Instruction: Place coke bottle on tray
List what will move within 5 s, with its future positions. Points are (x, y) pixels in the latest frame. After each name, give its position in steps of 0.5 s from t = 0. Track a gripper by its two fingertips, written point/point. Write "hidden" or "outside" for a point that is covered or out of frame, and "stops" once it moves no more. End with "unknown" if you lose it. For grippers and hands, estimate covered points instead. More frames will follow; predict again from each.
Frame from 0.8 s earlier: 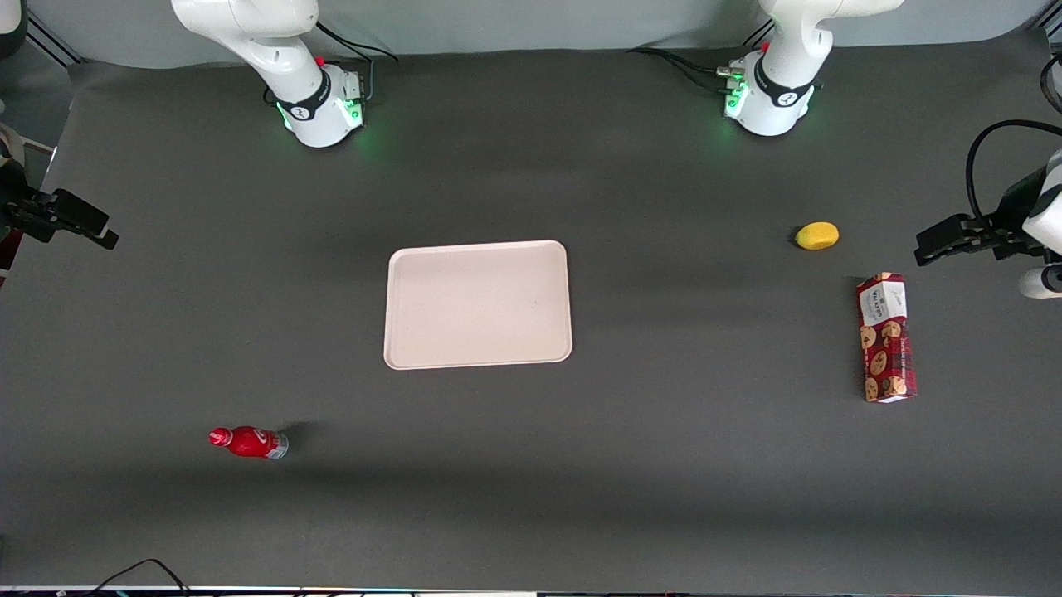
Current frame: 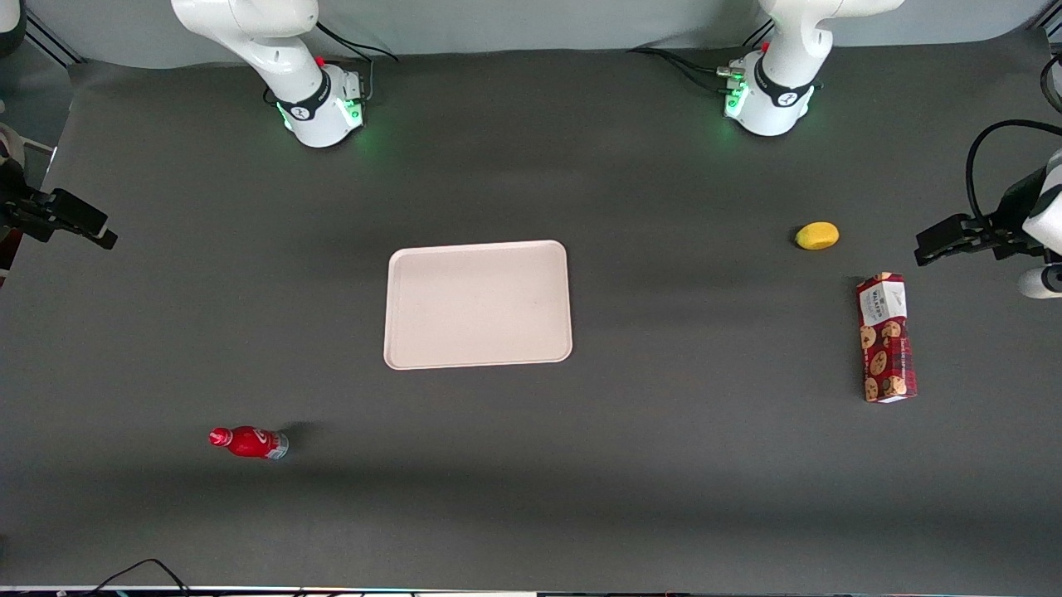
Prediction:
gripper: (55, 238)/(112, 244) (55, 238)/(112, 244) (61, 263)/(118, 270) (102, 334)/(159, 335) (155, 392)/(207, 390) (194, 418)/(244, 410) (201, 424)/(251, 414) (204, 431)/(254, 419) (207, 437)/(256, 425) (217, 438)/(253, 429) (226, 438)/(245, 434)

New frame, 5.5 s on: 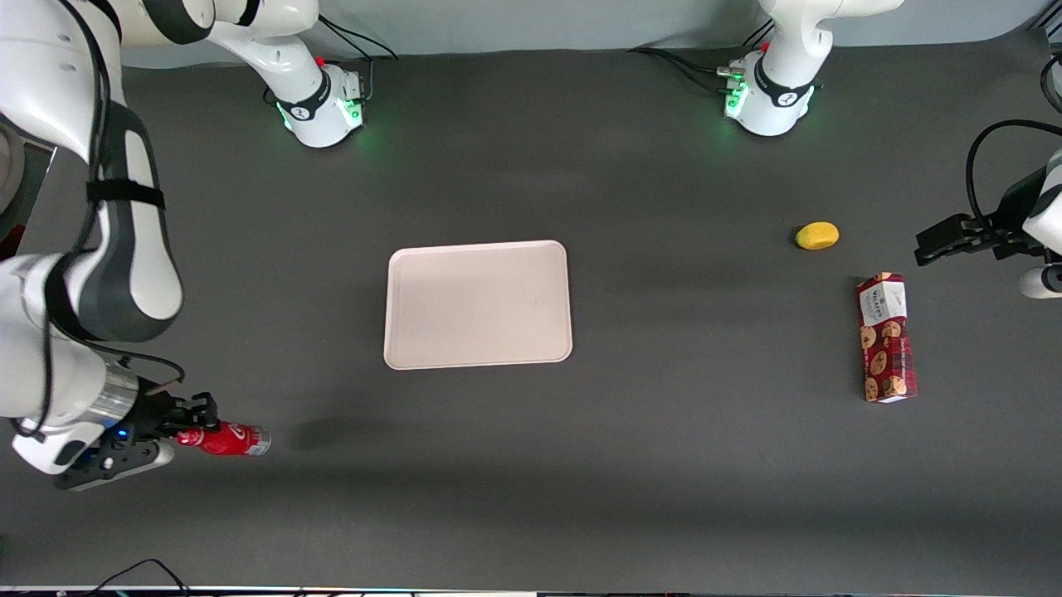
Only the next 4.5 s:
red coke bottle: (226, 438) (230, 405) (308, 379) (366, 355) (395, 339) stops
gripper: (195, 433)/(216, 427) (184, 398)/(206, 390) (280, 371)/(301, 367) (368, 333)/(387, 332) (374, 327)/(392, 326) (375, 326)/(393, 325) (366, 327)/(405, 326) (350, 331)/(399, 331) (228, 299)/(291, 303) (62, 228)/(124, 234)

